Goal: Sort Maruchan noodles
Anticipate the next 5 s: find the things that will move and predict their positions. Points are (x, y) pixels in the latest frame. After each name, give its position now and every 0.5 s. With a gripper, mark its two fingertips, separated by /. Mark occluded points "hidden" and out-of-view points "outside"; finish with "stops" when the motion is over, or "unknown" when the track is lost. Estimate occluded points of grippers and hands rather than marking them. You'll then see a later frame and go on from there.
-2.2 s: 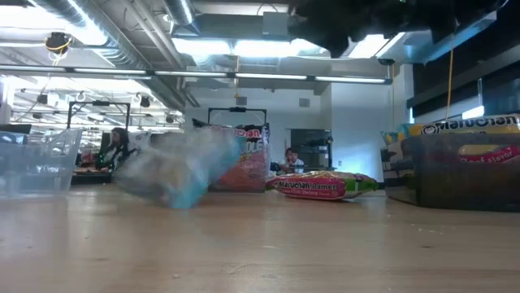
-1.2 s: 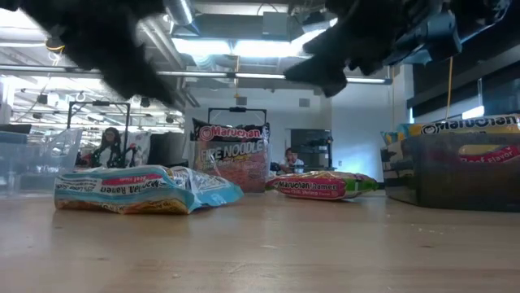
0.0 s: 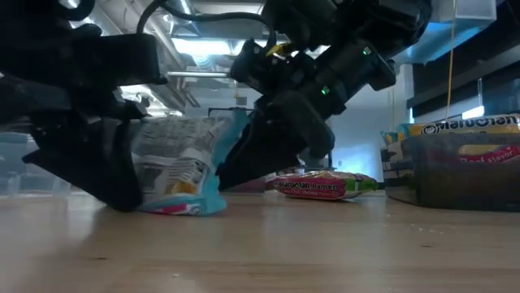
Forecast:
blue and yellow beef ramen packet: (179, 164) (178, 151) (181, 141) (190, 137) (193, 133) (173, 144) (176, 145) (203, 154) (228, 163) (226, 158) (239, 120)
robot's left gripper: (136, 211)/(132, 216) (161, 205)/(158, 209) (179, 193)/(177, 198) (162, 183)/(156, 190) (167, 167)/(153, 182) (132, 183)/(111, 198) (130, 124)/(113, 138) (156, 162)/(149, 174) (209, 158)/(207, 167) (189, 162)/(182, 171) (133, 96)/(118, 89)
robot's right gripper: (216, 186)/(217, 178) (204, 165)/(207, 175) (189, 142)/(195, 158) (196, 155)/(201, 165) (192, 150)/(197, 161) (196, 133)/(203, 143) (206, 154)/(213, 156) (195, 117)/(220, 123) (186, 132)/(214, 135) (215, 147)/(223, 144) (253, 98)/(254, 91)

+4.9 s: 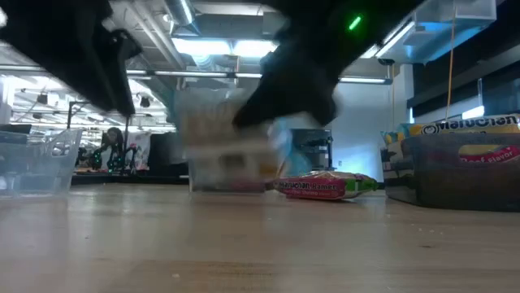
blue and yellow beef ramen packet: (232, 138) (266, 51) (275, 19) (266, 40) (277, 36) hidden hidden hidden (237, 18) (240, 32) (244, 45)
robot's left gripper: (131, 118)/(114, 115) (181, 67)/(180, 47) (209, 39)/(210, 15) (212, 36)/(209, 6) (210, 33)/(202, 9) (237, 21)/outside outside outside outside (231, 39)/(236, 51) (231, 46)/(236, 58)
robot's right gripper: (238, 124)/(242, 117) (306, 26)/(303, 10) (311, 19)/(307, 1) (287, 52)/(284, 41) (292, 19)/(290, 24) outside outside outside outside outside/(276, 25) (265, 26)/(275, 58)

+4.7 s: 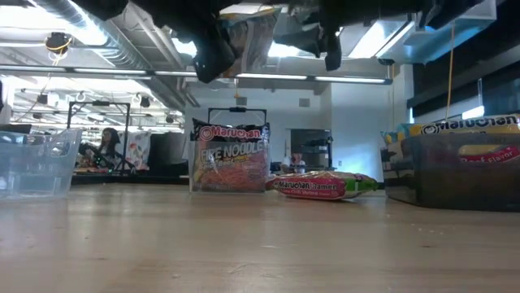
blue and yellow beef ramen packet: (242, 42) (246, 47) (249, 53) (262, 49) (289, 30) (317, 11) (350, 12) (391, 43) (433, 73) (459, 97) (462, 111)
robot's left gripper: (231, 42)/(236, 54) (234, 53)/(238, 65) (236, 58)/(239, 70) (232, 57)/(237, 70) (230, 56)/(235, 71) (233, 44)/(241, 57) (258, 42)/(264, 46) (257, 49)/(260, 47) stops
robot's right gripper: (264, 5)/(275, 39) (267, 27)/(276, 58) (243, 39)/(255, 67) (245, 45)/(253, 63) (267, 21)/(272, 31) (305, 5)/(309, 12) outside/(375, 3) (450, 7)/(443, 17) (480, 33)/(472, 40) (467, 84)/(461, 88) (479, 109)/(473, 112)

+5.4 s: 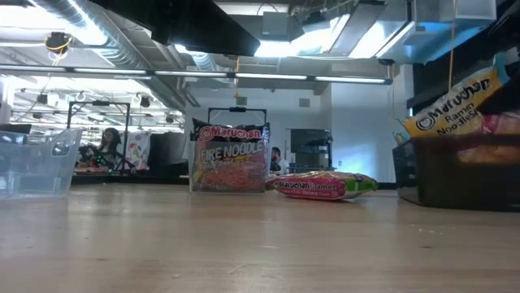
blue and yellow beef ramen packet: (465, 123) (448, 126) (456, 140) (470, 147) (475, 152) stops
pink and green shrimp ramen packet: (323, 186) (323, 186) (323, 186) (323, 186) (323, 186) (323, 186) (323, 186) (323, 186) (323, 186) (320, 186) (311, 187)
robot's left gripper: (257, 50)/(260, 47) (257, 50)/(260, 47) (257, 50)/(261, 47) (258, 50)/(261, 48) (258, 50)/(261, 48) (258, 50)/(261, 48) (254, 81)/(256, 80) (256, 129)/(255, 137) (249, 141)/(248, 150) stops
robot's right gripper: (479, 108)/(473, 112) (454, 108)/(449, 110) (480, 133)/(473, 137) (513, 90)/(486, 107) (464, 101)/(458, 105) (462, 76)/(459, 78) (404, 24)/(403, 26) (338, 103)/(338, 104) (318, 154)/(318, 154) (320, 168)/(321, 168) (309, 173)/(309, 173)

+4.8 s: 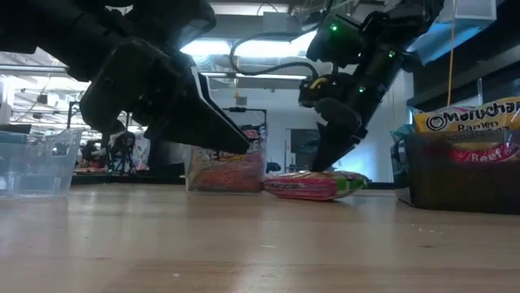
pink and green shrimp ramen packet: (315, 186) (305, 190) (318, 195) (322, 196) (323, 195) (328, 194) (346, 193) (364, 193) (360, 186) (324, 177) (297, 191)
robot's left gripper: (248, 143)/(248, 149) (246, 129)/(249, 135) (256, 115)/(256, 118) (258, 138)/(258, 139) (255, 145)/(252, 145) (255, 205)/(243, 203) (259, 205)/(252, 206) (259, 204)/(254, 206) (220, 159)/(212, 158) (247, 122)/(245, 107) (256, 128)/(253, 93)
robot's right gripper: (314, 177)/(314, 177) (310, 179)/(310, 179) (304, 123)/(303, 124) (318, 132)/(317, 136) (306, 164)/(306, 187) (305, 179)/(305, 210) (318, 154)/(315, 203) (320, 162)/(317, 196) (310, 157)/(308, 166) (290, 126)/(287, 131) (259, 72)/(257, 76)

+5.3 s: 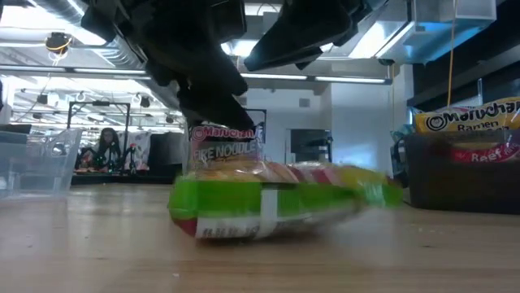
pink and green shrimp ramen packet: (280, 199) (279, 200) (278, 200) (277, 198) (275, 180) (261, 158) (259, 137) (257, 115) (249, 100) (235, 94) (221, 88)
robot's left gripper: (251, 126)/(245, 92) (205, 154)/(192, 134) (158, 197)/(127, 195) (189, 224)/(167, 228) (205, 214)/(187, 216) (213, 207)/(200, 210) (159, 148)/(136, 139) (209, 73)/(202, 49) (231, 90)/(218, 49) (232, 87)/(225, 64) (211, 78)/(204, 60)
robot's right gripper: (252, 59)/(250, 64) (330, 134)/(326, 141) (315, 153)/(334, 196) (273, 170)/(299, 222) (223, 99)/(246, 173) (227, 113)/(242, 158) (259, 115)/(263, 137) (253, 88)/(251, 102) (242, 69)/(240, 83) (241, 63)/(239, 83) (329, 41)/(311, 70)

